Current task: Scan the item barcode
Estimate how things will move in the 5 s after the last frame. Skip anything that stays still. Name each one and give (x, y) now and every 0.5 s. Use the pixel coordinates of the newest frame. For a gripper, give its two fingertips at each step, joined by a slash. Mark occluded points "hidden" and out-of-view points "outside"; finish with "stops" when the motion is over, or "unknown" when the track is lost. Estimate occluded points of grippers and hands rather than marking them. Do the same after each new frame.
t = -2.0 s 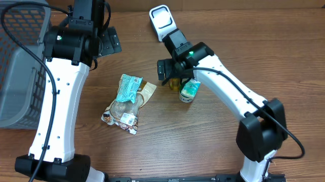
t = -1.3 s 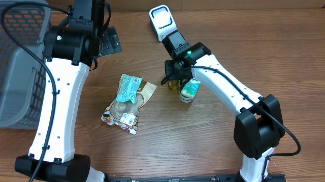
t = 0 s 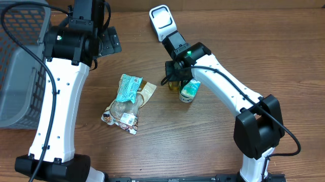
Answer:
yellow oil bottle: (174, 72) (174, 72) (174, 72) (174, 72) (174, 71) (174, 67) (180, 71) (184, 77) (184, 79) (185, 81) (184, 61)
robot's right gripper: (172, 76)/(181, 75) (172, 76)/(180, 75) (172, 76)/(180, 75) (173, 76)/(180, 75) (171, 74)/(180, 74) (173, 71)/(179, 71) (194, 63)/(197, 66) (193, 75)/(196, 76) (194, 77)/(196, 78) (194, 76)/(196, 77) (201, 48)/(205, 48)

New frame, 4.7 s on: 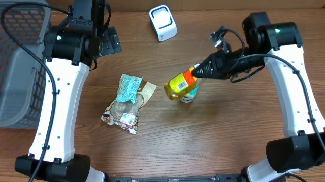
yellow oil bottle: (185, 81) (183, 47) (182, 13) hidden hidden hidden (162, 3) hidden (255, 49) (263, 69) (268, 83)
robot's right gripper: (196, 73)/(199, 74) (203, 36)/(208, 36) (184, 12)/(190, 8) (169, 5)/outside outside (162, 5)/outside (163, 8)/(166, 3) outside (250, 37)/(257, 37) (272, 69)/(279, 72) (270, 77)/(277, 80)

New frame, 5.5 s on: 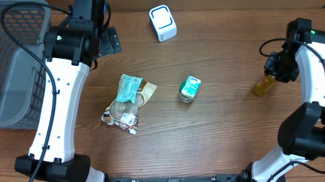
yellow oil bottle: (267, 81) (264, 73) (261, 64) (259, 58) hidden hidden (259, 58) stops
robot's right gripper: (267, 75)/(275, 79) (258, 72)/(274, 81) (256, 59)/(279, 69) (241, 58)/(256, 65) (198, 78)/(208, 82) (191, 86)/(201, 90) (191, 85)/(205, 90) (191, 85)/(205, 91) (192, 86)/(206, 92) (193, 87)/(204, 92) (192, 88)/(202, 93)

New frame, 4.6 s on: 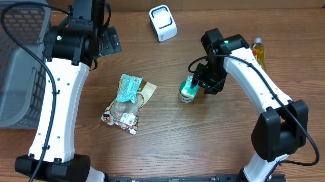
teal Kleenex tissue pack: (190, 87) (190, 87) (190, 87) (188, 87) (177, 86) (180, 81) (191, 72) (193, 72) (192, 73) (185, 82) (178, 90)
robot's right gripper: (193, 88)/(204, 93) (193, 88)/(200, 92) (193, 88)/(198, 91) (196, 90)/(196, 90) (185, 90)/(185, 90) (184, 76)/(184, 76) (198, 74)/(198, 74) (199, 73)/(199, 73) (199, 74)/(199, 74) (190, 82)/(190, 82) (183, 93)/(183, 93)

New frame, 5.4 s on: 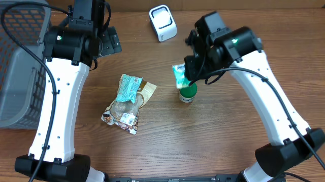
teal Kleenex tissue pack: (181, 76) (183, 64) (185, 52) (185, 43) hidden hidden (169, 7) (172, 9) (222, 5) (264, 76) (274, 103)
robot's right gripper: (188, 74)/(188, 74) (192, 59)/(192, 59) (192, 57)/(192, 57) (188, 27)/(188, 27) (169, 13)/(169, 13) (163, 11)/(163, 11) (171, 12)/(171, 12) (176, 14)/(176, 14) (234, 19)/(234, 19) (269, 77)/(270, 78) (274, 88)/(285, 97)

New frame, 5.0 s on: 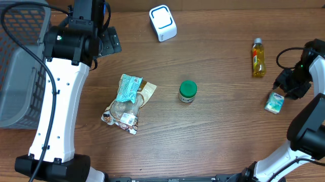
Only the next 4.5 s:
robot's right gripper: (274, 88)/(285, 97) (272, 82)/(294, 98) (238, 65)/(263, 75) (188, 73)/(215, 73) (182, 74)/(208, 73) (182, 77)/(208, 78) (180, 74)/(206, 75) (180, 73)/(205, 74) (178, 69)/(204, 70) (178, 68)/(203, 69)

